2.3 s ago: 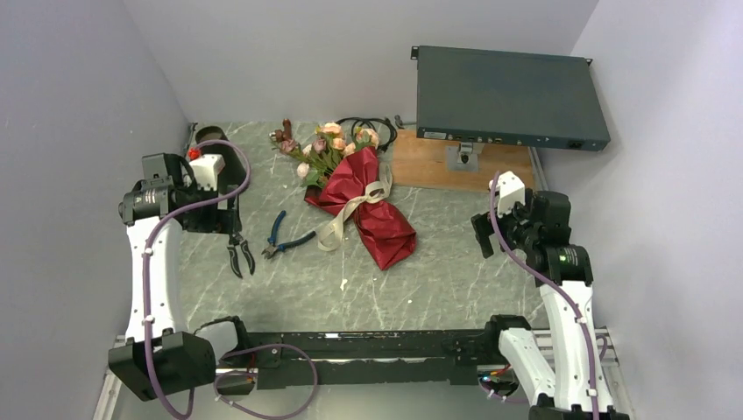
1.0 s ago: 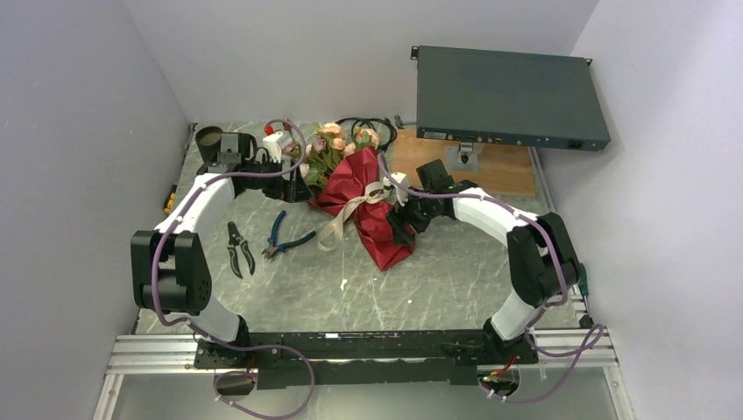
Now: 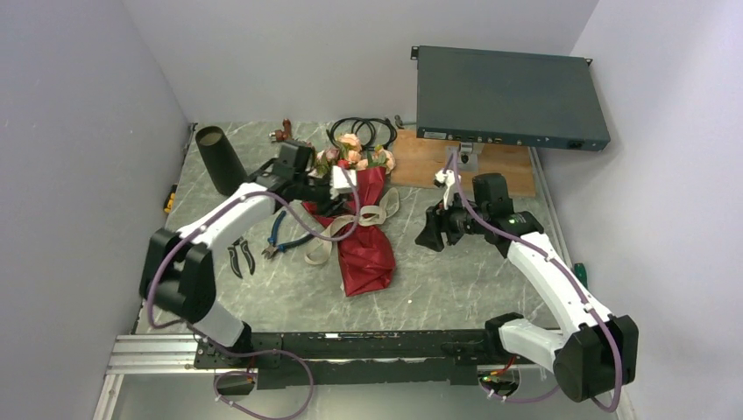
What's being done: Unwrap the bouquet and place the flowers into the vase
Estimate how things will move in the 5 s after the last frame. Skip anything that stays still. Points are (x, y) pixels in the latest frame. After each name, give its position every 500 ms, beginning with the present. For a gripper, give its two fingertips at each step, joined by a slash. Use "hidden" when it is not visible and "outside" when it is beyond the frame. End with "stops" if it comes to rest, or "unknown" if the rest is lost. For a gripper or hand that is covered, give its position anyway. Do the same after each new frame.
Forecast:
cream ribbon: (352, 223) (351, 223) (350, 223) (349, 221) (348, 218) (347, 217) (345, 216) (345, 214) (343, 205) (339, 195) (335, 186)
robot's left gripper: (352, 201)/(353, 213) (376, 200)/(374, 213) (373, 203)/(371, 214) (362, 191)/(362, 191) (366, 198)/(366, 198) (367, 188)/(367, 188) (365, 187)/(365, 187) (362, 170)/(362, 170) (336, 117)/(336, 117) (314, 79)/(314, 79) (294, 44)/(294, 44)
robot's right gripper: (416, 241)/(428, 230) (428, 237)/(443, 230) (429, 236)/(444, 230) (429, 236)/(443, 229) (408, 236)/(423, 228) (387, 242)/(403, 239) (376, 246)/(389, 245) (382, 246)/(382, 246) stops

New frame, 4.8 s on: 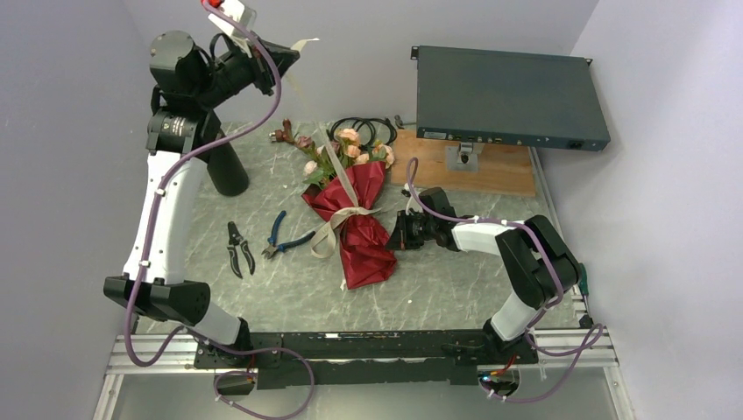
cream ribbon: (337, 188) (332, 181) (324, 201) (319, 216) (318, 226) (317, 229) (315, 229) (319, 229) (328, 229) (342, 227) (356, 226)
robot's left gripper: (299, 53)/(299, 53) (280, 28)/(280, 28) (267, 103)/(267, 103) (261, 160)/(261, 160) (232, 226)/(232, 226) (222, 235)/(222, 235) (223, 231)/(223, 231) (219, 235)/(219, 235) (208, 240)/(208, 240) (181, 249)/(181, 249) (174, 245)/(183, 247)
robot's right gripper: (387, 248)/(387, 248) (387, 249)/(387, 249) (385, 247)/(387, 246) (386, 240)/(392, 237) (370, 201)/(377, 193) (359, 210)/(364, 202) (359, 215)/(359, 215) (363, 204)/(363, 204) (370, 199)/(370, 199) (459, 170)/(459, 170) (486, 224)/(501, 213)

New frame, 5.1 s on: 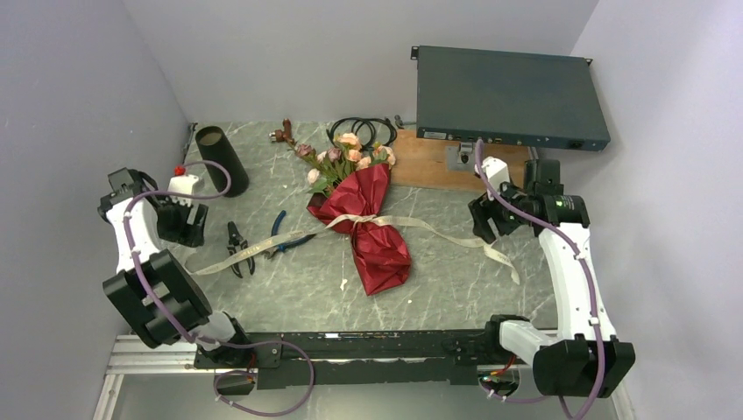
robot's left gripper: (177, 234)/(204, 243) (276, 202)/(288, 215) (331, 215)/(333, 223) (346, 237)/(347, 242) (349, 255)/(349, 259) (353, 226)/(354, 230) (356, 221)/(357, 227) (348, 226)/(348, 226) (333, 216)/(333, 216) (347, 210)/(349, 218) (347, 227)/(347, 229)
robot's right gripper: (473, 232)/(493, 217) (410, 247)/(420, 238) (386, 261)/(393, 255) (385, 265)/(393, 260) (382, 253)/(391, 250) (385, 251)/(385, 251) stops

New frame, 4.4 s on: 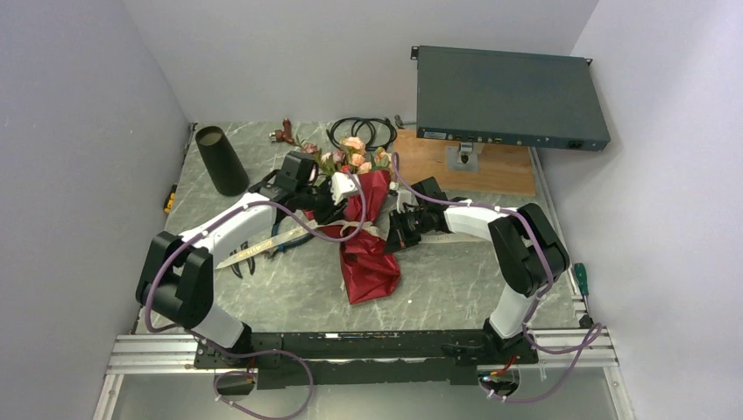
robot's left gripper: (344, 209)/(346, 218) (348, 227)/(349, 230) (338, 220)/(339, 222) (350, 226)/(351, 229) (334, 220)/(334, 220) (337, 215)/(338, 218) (350, 217)/(354, 227) (344, 223)/(344, 223) (326, 216)/(326, 216) (330, 210)/(334, 217) (337, 207)/(339, 214)
robot's right gripper: (385, 253)/(385, 253) (385, 253)/(385, 253) (386, 254)/(386, 254) (386, 254)/(386, 254) (387, 256)/(387, 256) (385, 252)/(393, 248) (380, 239)/(388, 235) (379, 239)/(387, 237) (382, 246)/(389, 244) (379, 243)/(387, 240) (376, 234)/(384, 231)

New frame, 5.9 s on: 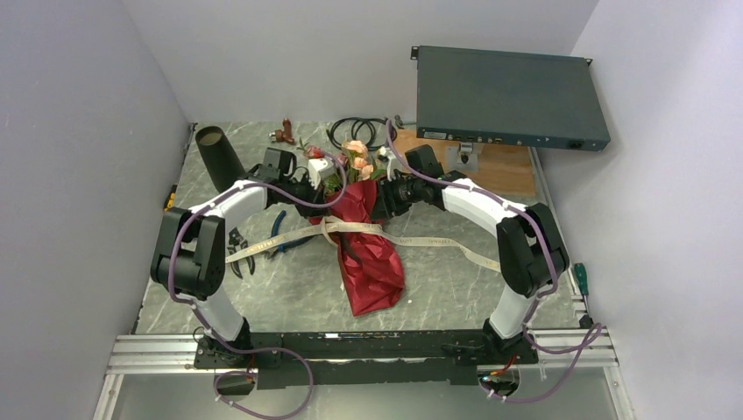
cream ribbon: (355, 234) (355, 234) (355, 234) (355, 234) (356, 235) (360, 236) (360, 236) (360, 236) (360, 236) (369, 236) (378, 236)
robot's left gripper: (330, 214)/(330, 214) (328, 214)/(328, 214) (327, 214)/(327, 214) (325, 215)/(325, 215) (316, 215)/(316, 215) (308, 211)/(308, 211) (307, 206)/(316, 209) (310, 209)/(320, 211) (310, 210)/(320, 212) (310, 210)/(319, 212) (318, 204)/(325, 208)
robot's right gripper: (370, 218)/(376, 215) (350, 223)/(355, 215) (341, 232)/(344, 221) (343, 229)/(344, 226) (358, 219)/(358, 219) (394, 234)/(396, 230) (356, 226)/(360, 216) (346, 230)/(348, 222) (349, 228)/(349, 228) (364, 213)/(364, 213) (403, 230)/(403, 230)

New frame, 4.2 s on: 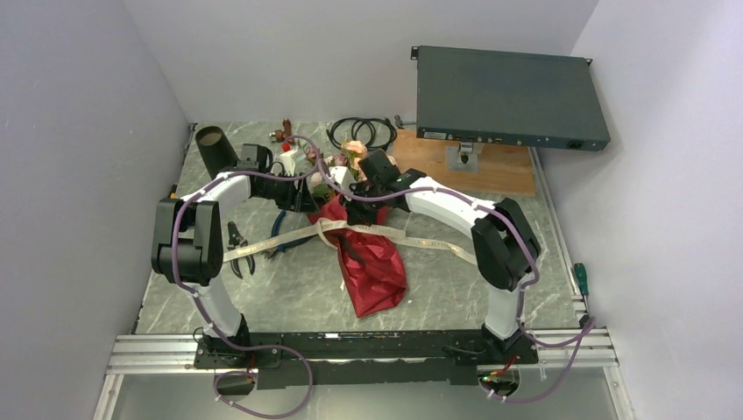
cream ribbon: (360, 236) (378, 236) (378, 236) (376, 236) (375, 235) (380, 236) (384, 239) (384, 240) (389, 232) (400, 234) (408, 237)
robot's left gripper: (310, 210)/(319, 212) (310, 209)/(318, 211) (344, 206)/(351, 212) (354, 218)/(361, 222) (342, 220)/(342, 220) (313, 220)/(313, 220) stops
robot's right gripper: (349, 223)/(349, 223) (394, 221)/(394, 221) (396, 228)/(396, 228) (382, 226)/(382, 226) (391, 228)/(391, 228) (425, 253)/(428, 247) (367, 238)/(372, 225) (351, 237)/(352, 234) (388, 207)/(388, 207) (472, 198)/(472, 198) (508, 210)/(512, 207)

